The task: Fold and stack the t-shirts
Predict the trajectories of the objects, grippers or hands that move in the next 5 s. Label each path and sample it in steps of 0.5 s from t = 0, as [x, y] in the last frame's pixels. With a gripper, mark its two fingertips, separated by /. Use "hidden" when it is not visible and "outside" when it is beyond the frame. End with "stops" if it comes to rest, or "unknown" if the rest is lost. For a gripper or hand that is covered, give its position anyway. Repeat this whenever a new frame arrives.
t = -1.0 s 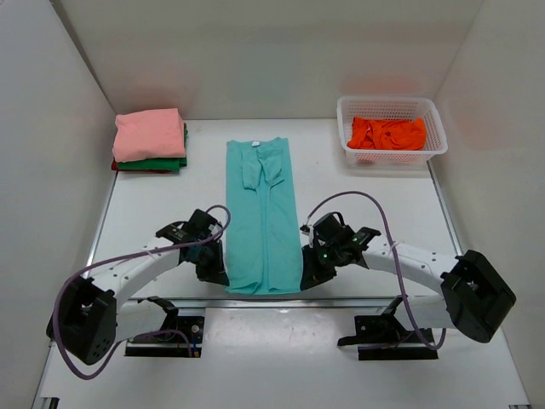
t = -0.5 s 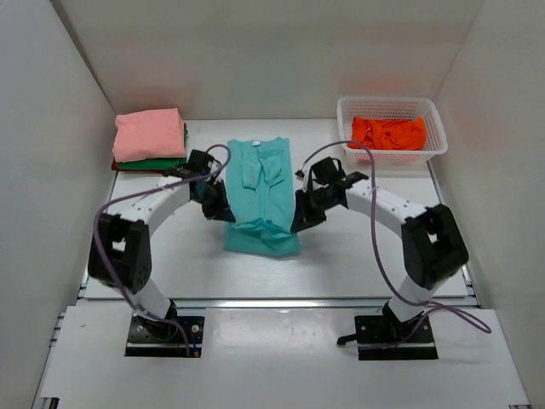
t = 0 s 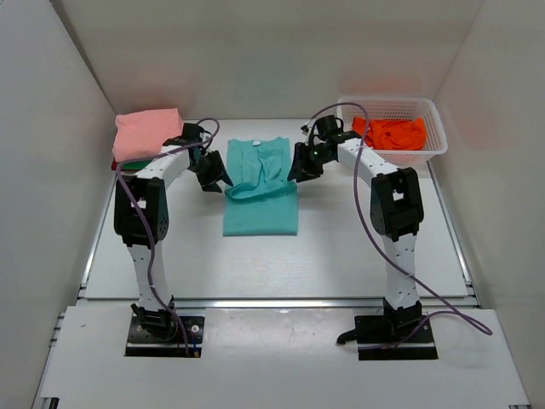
teal t-shirt: [260, 187] [260, 187] [260, 187] [260, 187] [263, 198] [270, 219] [266, 218] [266, 208] stops
robot's left gripper: [220, 191]/[232, 184] [218, 211]/[226, 205] [219, 232]/[233, 224] [228, 232]/[229, 231] [234, 233]/[234, 232] [231, 252]/[231, 251] [229, 232]/[229, 231] [217, 193]/[236, 178] [222, 197]/[224, 196] [238, 214]/[239, 213] [244, 210]/[250, 203]
robot's right gripper: [289, 179]/[295, 180] [291, 198]/[302, 200] [290, 223]/[300, 224] [290, 226]/[292, 227] [295, 233]/[295, 233] [309, 264]/[309, 264] [310, 231]/[310, 231] [295, 161]/[305, 164] [314, 180]/[325, 183] [314, 187]/[325, 191] [317, 190]/[327, 194]

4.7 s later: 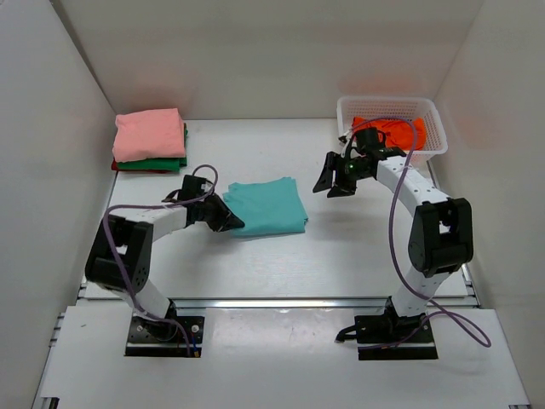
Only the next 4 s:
teal t-shirt: [266, 208] [266, 206] [267, 204] [263, 205] [241, 178] [202, 142] [172, 123] [159, 116] [153, 122]
robot's left gripper: [241, 225]/[243, 223] [241, 203]/[252, 192] [220, 203]/[238, 195] [230, 207]/[238, 207] [221, 182]/[222, 181] [187, 119]/[189, 119] [146, 106]/[148, 105] [124, 103]/[126, 103] [98, 108]/[124, 97]
robot's right gripper: [315, 190]/[326, 194] [317, 191]/[327, 194] [318, 192]/[327, 196] [323, 190]/[332, 194] [332, 191]/[341, 196] [338, 205]/[347, 210] [328, 214]/[338, 219] [320, 212]/[329, 216] [317, 210]/[327, 215]

